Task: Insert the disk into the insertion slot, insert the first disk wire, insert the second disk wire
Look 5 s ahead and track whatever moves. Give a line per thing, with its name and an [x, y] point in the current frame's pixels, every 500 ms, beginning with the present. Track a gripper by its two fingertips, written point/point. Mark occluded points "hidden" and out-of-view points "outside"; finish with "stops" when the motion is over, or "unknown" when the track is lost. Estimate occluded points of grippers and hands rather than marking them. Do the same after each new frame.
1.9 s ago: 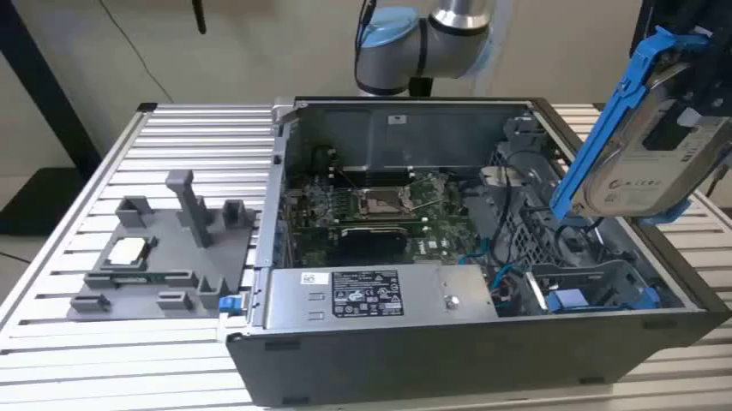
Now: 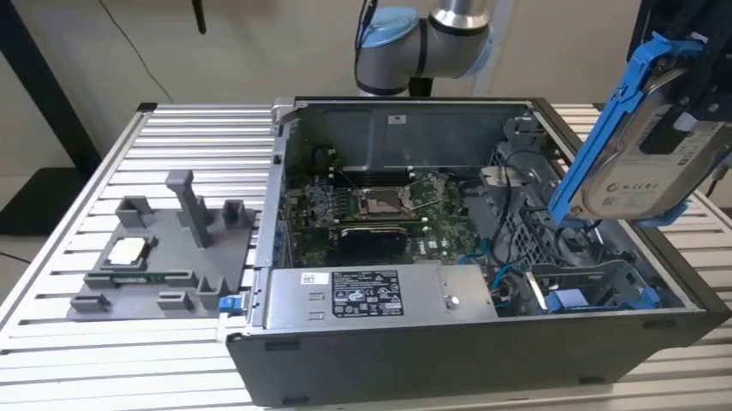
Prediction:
hard disk in blue caddy: [655, 138] [654, 141] [652, 144] [651, 146] [651, 148] [650, 149] [649, 151] [647, 154] [644, 160] [640, 167] [637, 173]
gripper: [636, 130]/[655, 148] [633, 135]/[652, 152] [631, 138]/[650, 156] [631, 139]/[649, 156] [630, 140]/[648, 157] [629, 141]/[647, 159] [628, 143]/[646, 161] [627, 145]/[645, 163] [624, 149]/[642, 167] [619, 157]/[636, 175] [617, 164]/[633, 182]

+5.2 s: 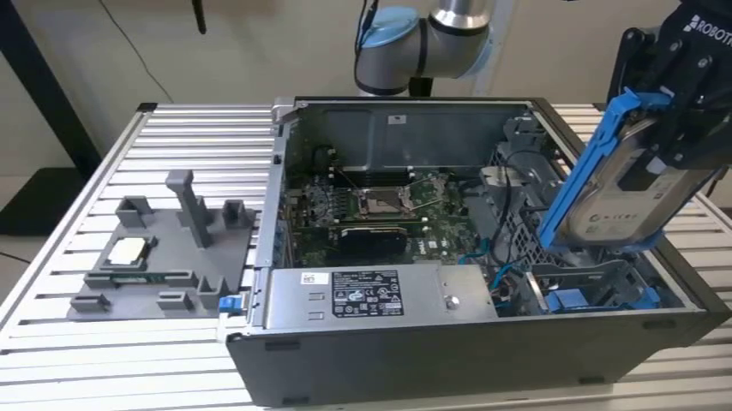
hard disk in blue caddy: [636, 176] [635, 177] [635, 178] [634, 180] [632, 184] [630, 188] [627, 193] [625, 197] stops
gripper: [616, 166]/[633, 184] [615, 170]/[631, 187] [615, 170]/[631, 187] [614, 171]/[630, 189] [614, 174]/[630, 191] [614, 178]/[630, 196] [613, 184]/[628, 201] [611, 188]/[626, 206] stops

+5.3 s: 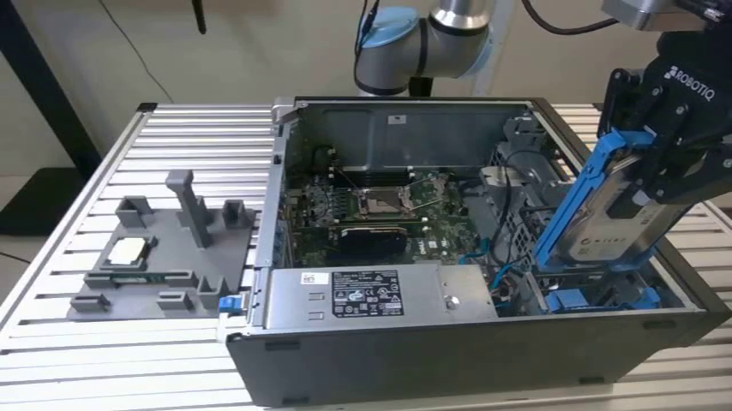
hard disk in blue caddy: [622, 203] [620, 207] [619, 211] [618, 212] [618, 213] stops
gripper: [606, 194]/[621, 212] [604, 198]/[619, 216] [604, 202]/[619, 220] [604, 203]/[619, 221] [604, 204]/[618, 222] [603, 205]/[617, 223] stops

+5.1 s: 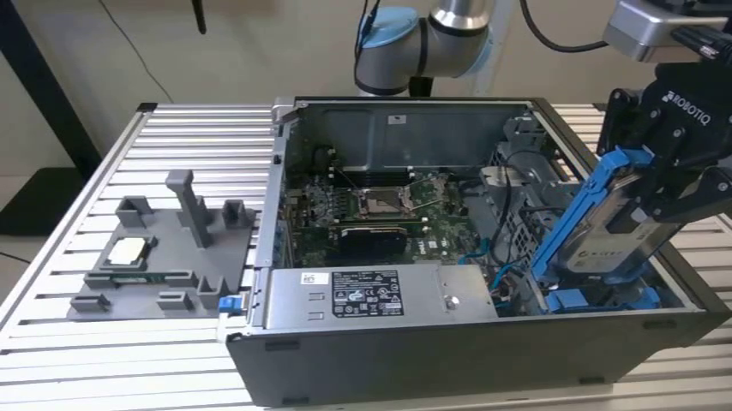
hard disk in blue caddy: [620, 218] [622, 215] [625, 213] [627, 213] [628, 216] [628, 219] [624, 225] [620, 229] [615, 233] [610, 238] [604, 247]
gripper: [606, 210]/[620, 228] [608, 206]/[623, 225] [611, 203]/[626, 222] [613, 205]/[628, 224] [615, 208]/[630, 227] [616, 211]/[631, 230] [613, 216]/[628, 235] [610, 220]/[625, 239] [604, 224]/[617, 243] [598, 229]/[611, 247] [595, 232]/[608, 251]

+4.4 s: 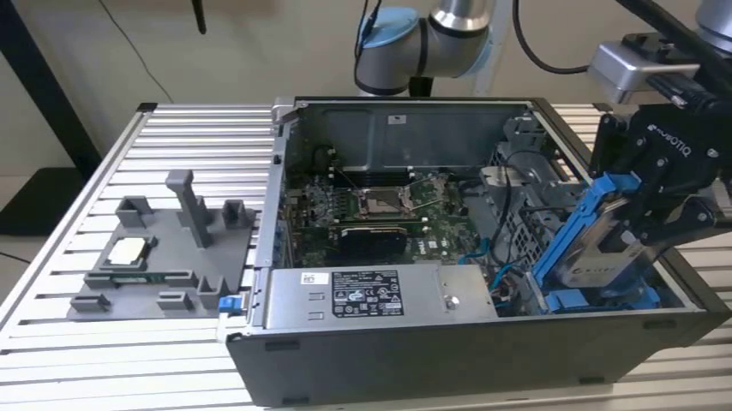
hard disk in blue caddy: [611, 236] [605, 245] [578, 286] [566, 304] stops
gripper: [599, 228]/[612, 246] [595, 232]/[608, 250] [595, 232]/[608, 251] [597, 222]/[615, 247] [600, 217]/[618, 242] [600, 217]/[618, 241] [598, 215]/[617, 239] [591, 207]/[609, 231] [579, 200]/[595, 222] [574, 202]/[589, 224] [569, 202]/[584, 224]

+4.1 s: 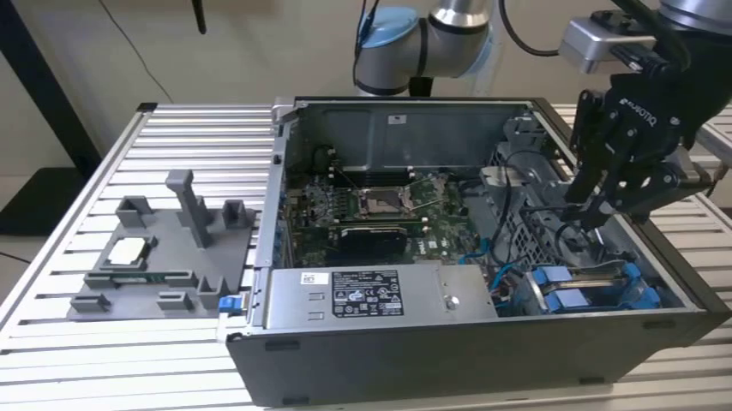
gripper: [577, 200]/[593, 222] [573, 202]/[588, 224] [569, 202]/[584, 224] [570, 205]/[581, 221] [568, 205]/[577, 219] [568, 205]/[574, 214] [569, 206]/[573, 213] [569, 207]/[573, 213] [571, 212]/[575, 218] [577, 217]/[581, 223] [584, 221]/[588, 228]

